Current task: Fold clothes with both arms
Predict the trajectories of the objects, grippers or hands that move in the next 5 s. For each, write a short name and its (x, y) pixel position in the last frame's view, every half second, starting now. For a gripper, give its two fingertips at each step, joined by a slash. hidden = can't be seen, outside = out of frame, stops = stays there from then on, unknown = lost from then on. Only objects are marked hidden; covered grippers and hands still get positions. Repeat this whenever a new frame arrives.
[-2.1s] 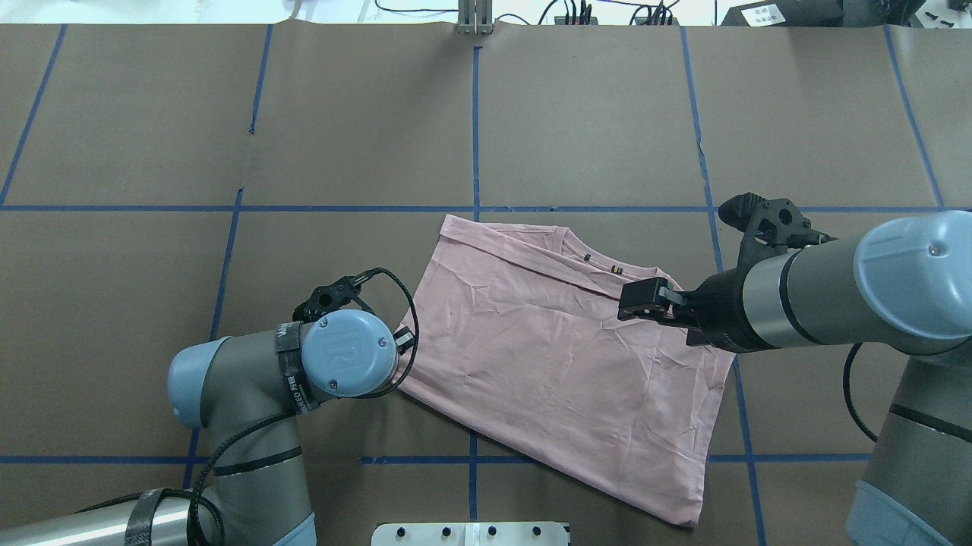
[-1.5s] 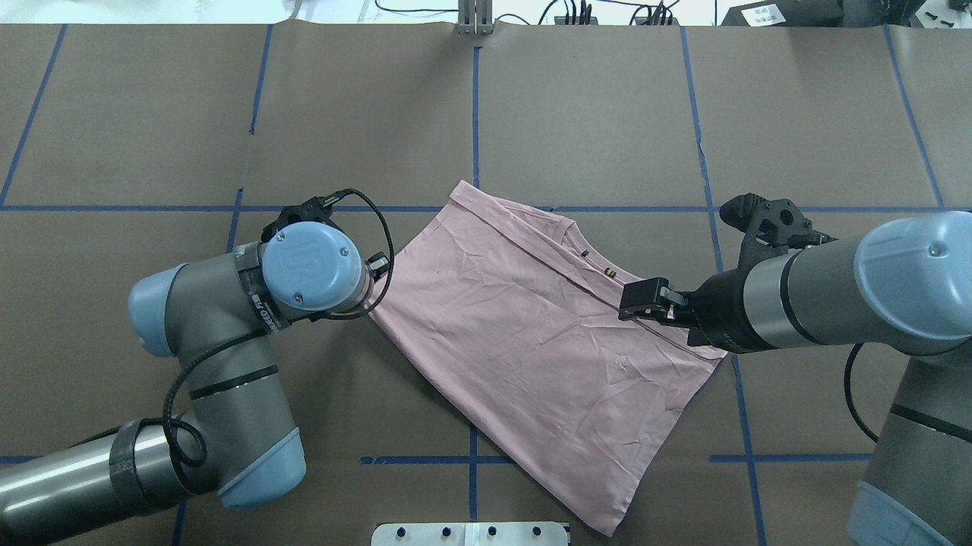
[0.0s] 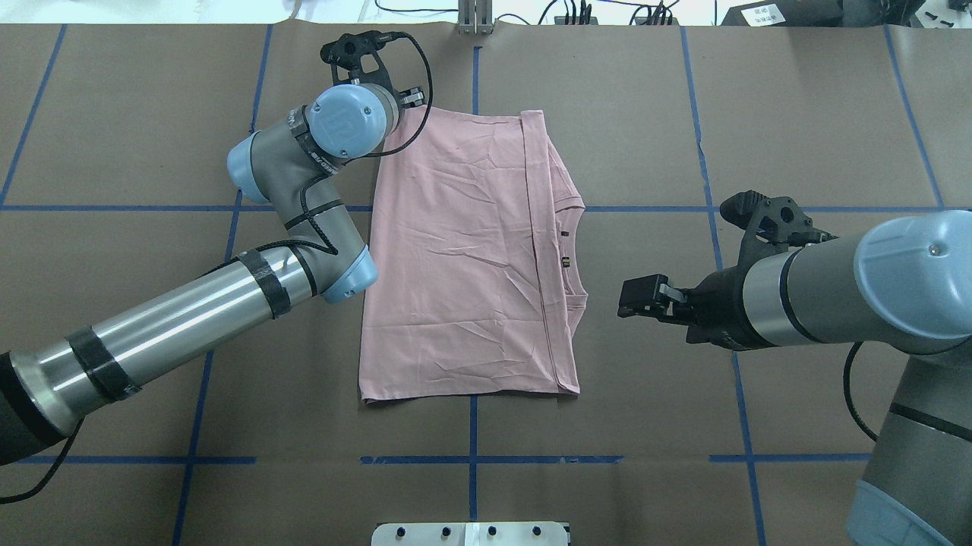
robot's left gripper: (394, 102)/(396, 102) (381, 105)/(416, 94) (368, 153)/(417, 134) (309, 223)/(366, 201) (318, 325)/(377, 300) (332, 376)/(385, 345) (339, 407)/(389, 372) (348, 408)/(392, 375) (369, 398)/(379, 391) (377, 394)/(379, 393) (377, 385)/(379, 383)
robot's right gripper: (622, 310)/(685, 333) (620, 293)/(683, 318) (628, 276)/(690, 301) (634, 284)/(698, 295) (615, 289)/(681, 292) (615, 286)/(681, 291) (614, 277)/(680, 283) (615, 271)/(682, 278) (617, 268)/(683, 275) (617, 268)/(683, 275) (590, 298)/(655, 316)

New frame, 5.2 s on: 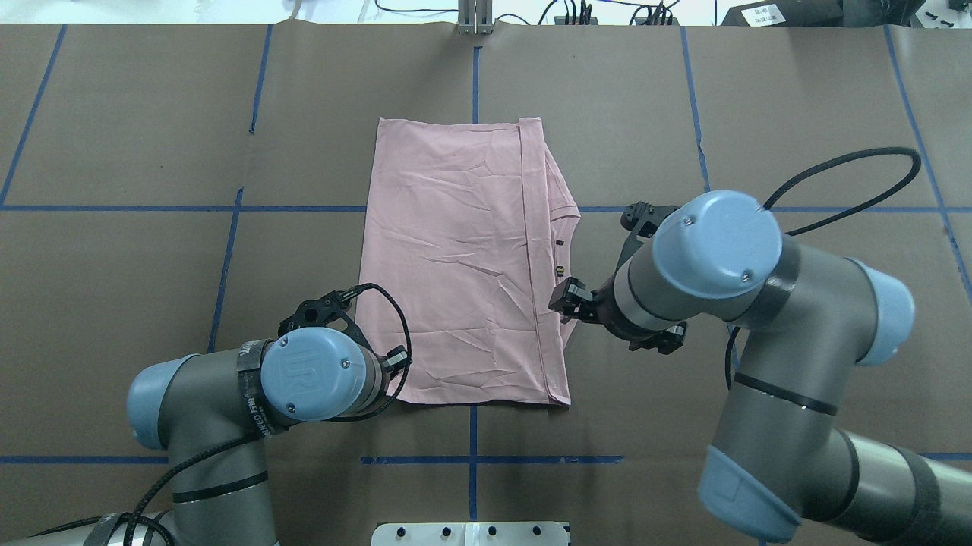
pink shirt: (466, 262) (466, 262) (466, 262) (466, 262) (466, 262) (466, 262) (468, 263) (470, 267) (468, 287) (465, 296) (467, 281)
robot's left gripper: (377, 382)/(379, 381) (379, 376)/(381, 374) (379, 374)/(381, 373) (378, 374)/(380, 373) (378, 374)/(380, 373) (378, 375)/(380, 374) (380, 375)/(381, 374) (382, 377)/(384, 376) (385, 414)/(387, 413) (386, 436)/(388, 435) (385, 389)/(387, 388)
robot's right gripper: (567, 317)/(629, 340) (531, 331)/(585, 358) (523, 341)/(574, 369) (521, 356)/(572, 384) (520, 365)/(569, 391) (530, 373)/(555, 386) (540, 379)/(543, 380) (539, 372)/(541, 373) (552, 383)/(554, 384) (550, 401)/(553, 402) (542, 351)/(545, 352)

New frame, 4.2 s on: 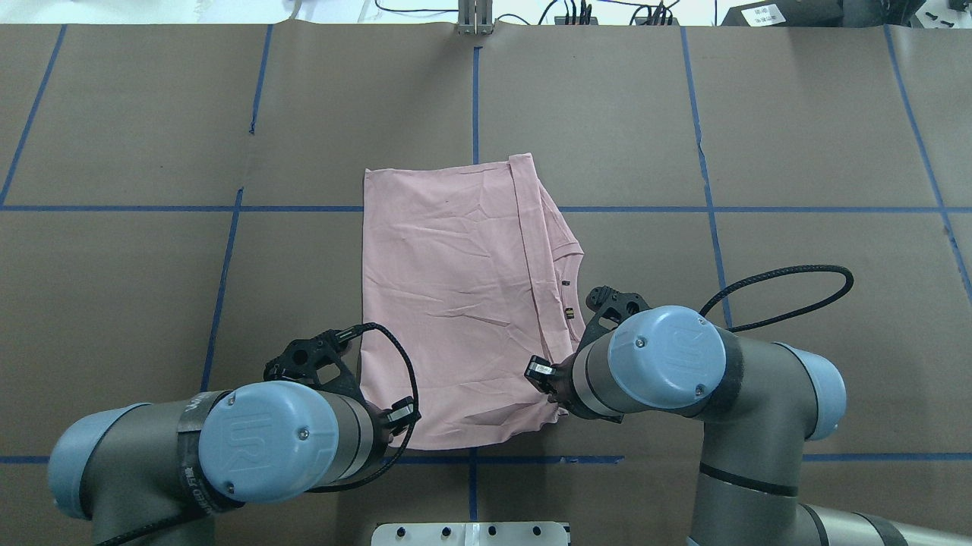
pink shirt: (465, 303) (466, 289) (467, 274) (467, 258) (466, 242) (465, 226) stops
robot's left gripper: (385, 433)/(387, 431) (384, 418)/(387, 417) (387, 362)/(389, 361) (392, 262)/(394, 260) (350, 147)/(372, 131) (310, 120)/(353, 89) (198, 73)/(251, 51) outside/(42, 30) outside outside outside
robot's right gripper: (553, 396)/(556, 397) (550, 383)/(552, 384) (531, 323)/(533, 324) (518, 237)/(520, 238) (516, 140)/(534, 152) (547, 87)/(590, 115) (664, 36)/(718, 53) (892, 82)/(955, 78) outside outside outside

